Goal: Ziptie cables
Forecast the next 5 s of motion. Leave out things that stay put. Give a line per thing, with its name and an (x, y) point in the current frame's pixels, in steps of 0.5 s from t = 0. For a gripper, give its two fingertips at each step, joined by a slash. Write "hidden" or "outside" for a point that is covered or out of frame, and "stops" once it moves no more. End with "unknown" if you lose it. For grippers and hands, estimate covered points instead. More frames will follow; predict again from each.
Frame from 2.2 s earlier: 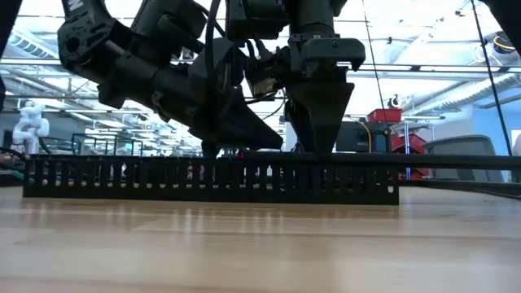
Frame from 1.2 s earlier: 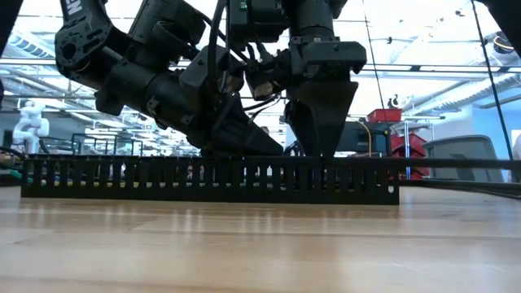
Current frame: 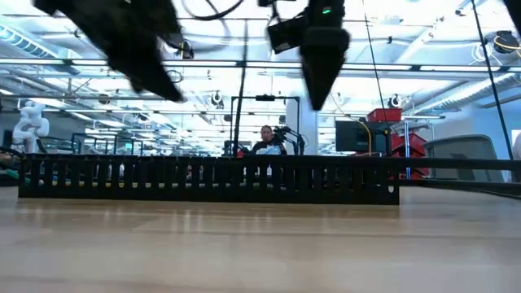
black slotted cable duct: (208, 180) (208, 180) (208, 180) (209, 180) (209, 180) (200, 179) (194, 178) stops
robot's left gripper: (181, 101)/(181, 101) (80, 108)/(80, 108) outside outside (25, 206)/(25, 206) (27, 206)/(27, 206) (20, 207)/(20, 207) outside (134, 93)/(133, 93) (192, 105)/(186, 97) (184, 146)/(177, 140)
robot's right gripper: (316, 111)/(315, 110) (453, 113)/(460, 114) outside outside outside outside (468, 131)/(468, 131) (373, 54)/(373, 54) (403, 54)/(405, 54) (431, 65)/(432, 63) (459, 65)/(458, 63)

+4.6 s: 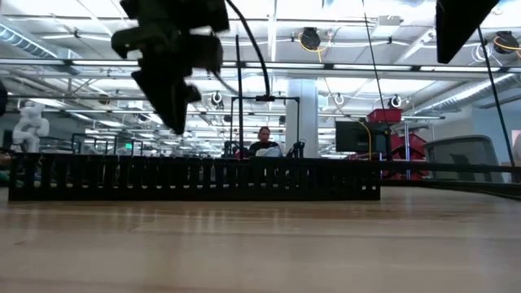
black slotted cable duct: (195, 178) (195, 178) (195, 178) (193, 179) (188, 178) (166, 178) (142, 177) (137, 177) (137, 177) (137, 177) (145, 177)
black zip tie: (241, 112) (241, 112) (243, 112) (245, 113) (246, 123) (208, 130) (177, 128) (169, 121) (166, 116) (164, 116) (178, 112)
bundle of coloured cables: (136, 177) (136, 177) (136, 177) (135, 177) (131, 177) (111, 176) (90, 176) (85, 176) (85, 176) (85, 176) (93, 176)
robot's left gripper: (178, 131)/(170, 124) (191, 153)/(185, 150) (187, 172)/(185, 168) (195, 136)/(194, 129) (197, 176)/(196, 175) (166, 195)/(158, 196) (128, 184)/(117, 182) (130, 115)/(122, 112) outside outside outside
robot's right gripper: (440, 63)/(440, 62) (459, 65)/(458, 63) (458, 65)/(458, 63) (446, 66)/(447, 63) (442, 68)/(443, 64) (442, 68)/(443, 64) (437, 67)/(439, 63) (434, 67)/(435, 62) (432, 66)/(439, 63) (438, 67)/(447, 65) (516, 115)/outside

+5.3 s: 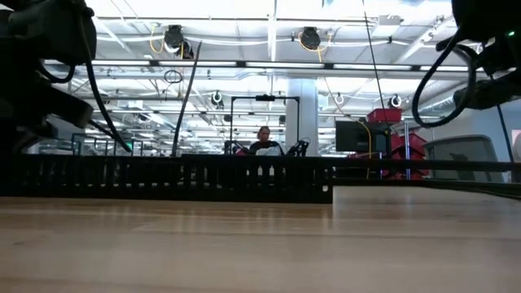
black slotted cable duct: (150, 177) (155, 177) (148, 177) (124, 177) (137, 177) (157, 175) (174, 171) (176, 176) (180, 175) (185, 176) (186, 178)
black zip tie: (182, 113) (186, 112) (182, 113) (157, 107) (169, 112) (190, 108) (207, 96) (215, 107) (215, 107) (213, 109) (211, 112)
bundle of coloured cables: (98, 176) (103, 176) (96, 176) (75, 176) (87, 176) (107, 172) (123, 167) (126, 174) (129, 172) (133, 173) (134, 176)
robot's left gripper: outside outside (4, 189)/(4, 189) (14, 189)/(14, 189) (9, 189)/(8, 189) (30, 175)/(5, 170) (75, 156)/(50, 153) (88, 153)/(88, 153) (130, 126)/(130, 126) (136, 126)/(136, 126) (151, 131)/(151, 131)
robot's right gripper: outside outside outside (486, 173)/(486, 173) outside outside outside outside outside outside (349, 34)/(355, 50)

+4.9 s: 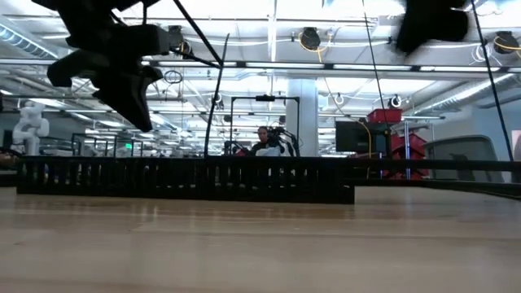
black slotted cable duct: (186, 178) (186, 178) (186, 178) (186, 178) (186, 178) (186, 178) (186, 178) (186, 178) (188, 177) (194, 177) (197, 177)
black zip tie: (212, 111) (211, 116) (212, 110) (212, 113) (221, 118) (223, 129) (216, 120) (212, 117) (212, 116) (216, 114) (217, 113)
bundle of coloured cables: (134, 176) (134, 176) (134, 176) (134, 176) (134, 176) (134, 176) (134, 176) (134, 176) (137, 175) (144, 174) (149, 174)
robot's left gripper: (147, 129)/(147, 129) (187, 103)/(179, 97) (187, 142)/(173, 128) (231, 111)/(223, 108) (188, 124)/(157, 118) (203, 130)/(168, 112) (194, 163)/(168, 150) (169, 194)/(138, 189) (174, 191)/(147, 186) (185, 194)/(156, 199) (195, 193)/(165, 198)
robot's right gripper: (395, 54)/(404, 66) (300, 85)/(310, 94) (382, 76)/(383, 77) (372, 68)/(378, 74) (369, 65)/(381, 75) (385, 68)/(393, 77) (415, 64)/(418, 74) stops

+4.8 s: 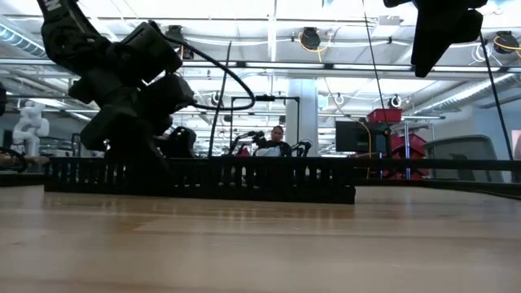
black slotted cable duct: (197, 177) (196, 177) (196, 177) (194, 177) (190, 177) (190, 177) (190, 177) (187, 177) (175, 177) stops
black zip tie: (217, 113) (217, 112) (217, 111) (217, 111) (216, 112) (216, 112) (216, 112) (213, 112) (200, 112) stops
bundle of coloured cables: (149, 174) (148, 174) (148, 174) (146, 174) (140, 175) (140, 175) (140, 175) (137, 175) (125, 175) stops
robot's left gripper: (200, 184)/(171, 187) (197, 195)/(171, 200) (196, 194)/(178, 198) (194, 196)/(180, 197) (190, 198)/(176, 199) (190, 198)/(177, 199) (191, 197)/(178, 199) (191, 197)/(178, 199) (191, 197)/(179, 199) (192, 196)/(179, 199) (191, 189)/(176, 192)
robot's right gripper: (414, 65)/(419, 75) (416, 63)/(420, 75) (428, 70)/(431, 79) outside outside outside outside outside outside (436, 102)/(436, 102) (282, 110)/(282, 110)

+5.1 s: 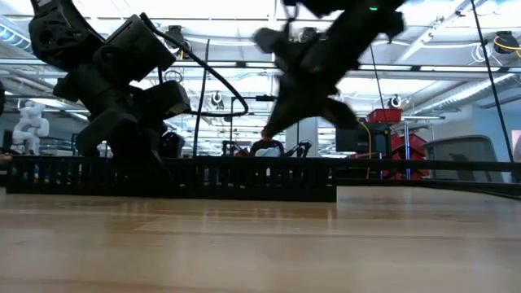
black slotted cable duct: (171, 177) (173, 177) (177, 177) (176, 177) (171, 177) (166, 177) (161, 177) (155, 177) stops
bundle of coloured cables: (121, 175) (123, 175) (128, 175) (127, 175) (122, 175) (117, 175) (112, 175) (106, 174) stops
robot's left gripper: (190, 192)/(175, 195) (195, 186)/(182, 188) (196, 186)/(184, 190) (199, 182)/(190, 186) (198, 182)/(190, 186) (198, 183)/(190, 188) (197, 185)/(189, 190) (216, 169)/(211, 172) (216, 162)/(210, 169) (220, 161)/(215, 156) (195, 129)/(186, 120)
robot's right gripper: (268, 131)/(268, 131) (245, 147)/(245, 147) (264, 143)/(264, 143) (250, 121)/(250, 121) (280, 144)/(280, 144) (272, 159)/(272, 159) (241, 164)/(241, 164) (263, 149)/(263, 149) (248, 115)/(248, 115) (280, 118)/(280, 118) (322, 103)/(322, 103)

